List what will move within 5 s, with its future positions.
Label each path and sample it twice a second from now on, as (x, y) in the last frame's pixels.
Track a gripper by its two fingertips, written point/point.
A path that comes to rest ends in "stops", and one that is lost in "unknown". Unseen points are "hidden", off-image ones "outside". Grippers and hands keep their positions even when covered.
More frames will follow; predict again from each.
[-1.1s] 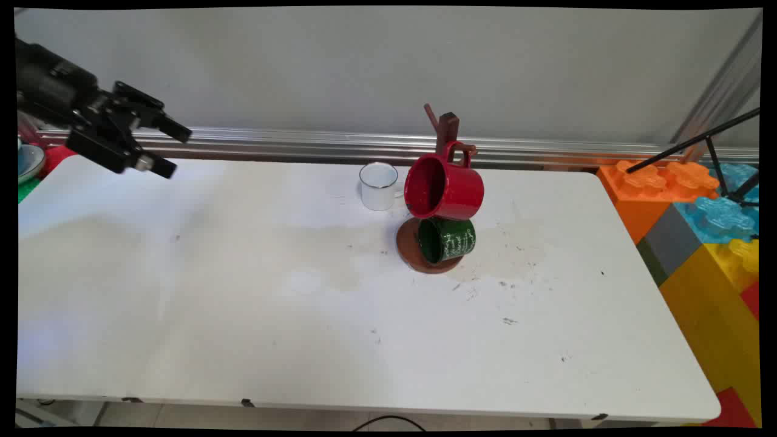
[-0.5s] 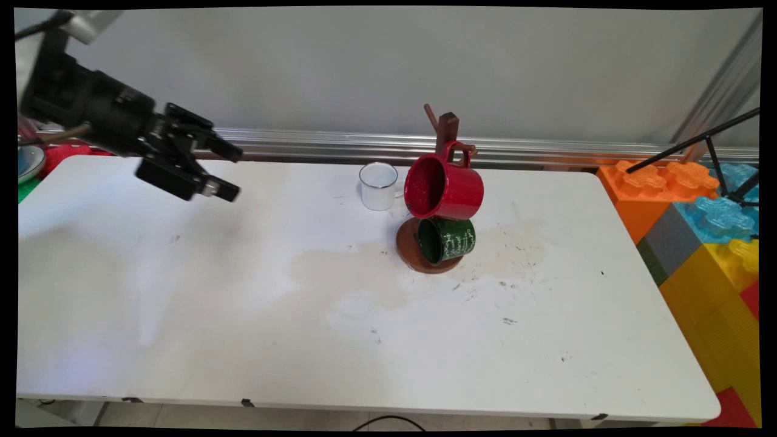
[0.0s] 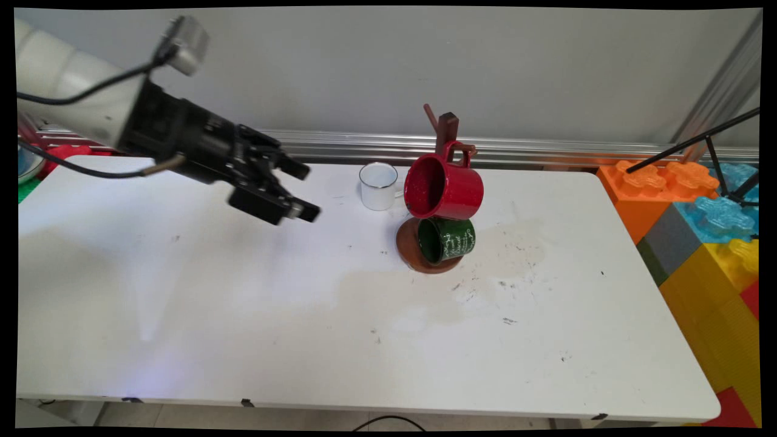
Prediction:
red mug: (444, 185) (444, 185) (444, 185) (444, 185) (452, 186) (462, 188) (464, 188) (455, 184) (397, 178) (326, 172) (302, 182)
gripper: (307, 174)/(317, 215) (367, 169)/(386, 216) (409, 177)/(432, 225) (440, 209)/(451, 229) (455, 215)/(462, 226) (467, 214)/(472, 221) (470, 213)/(474, 218) (460, 212)/(462, 217) (398, 205)/(400, 212) (323, 198)/(324, 204) (296, 208)/(297, 214)

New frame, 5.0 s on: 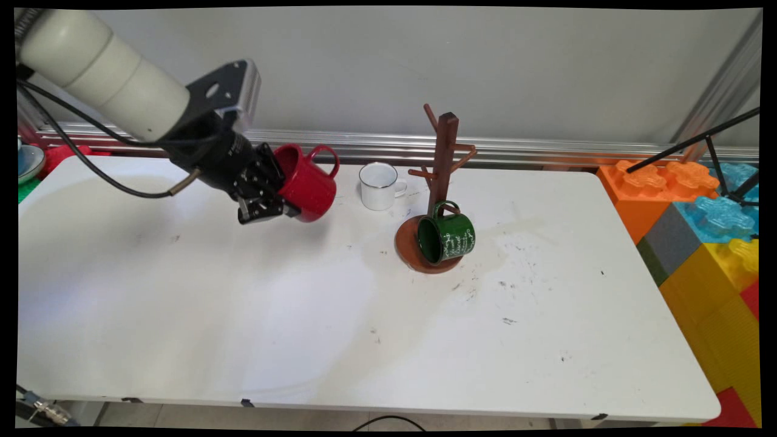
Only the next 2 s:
red mug: (302, 182) (311, 198) (328, 208) (338, 216) (344, 223)
gripper: (296, 208)/(297, 214) (304, 221)/(304, 227) (322, 229)/(321, 235) (331, 235)/(329, 241) (336, 239)/(334, 245)

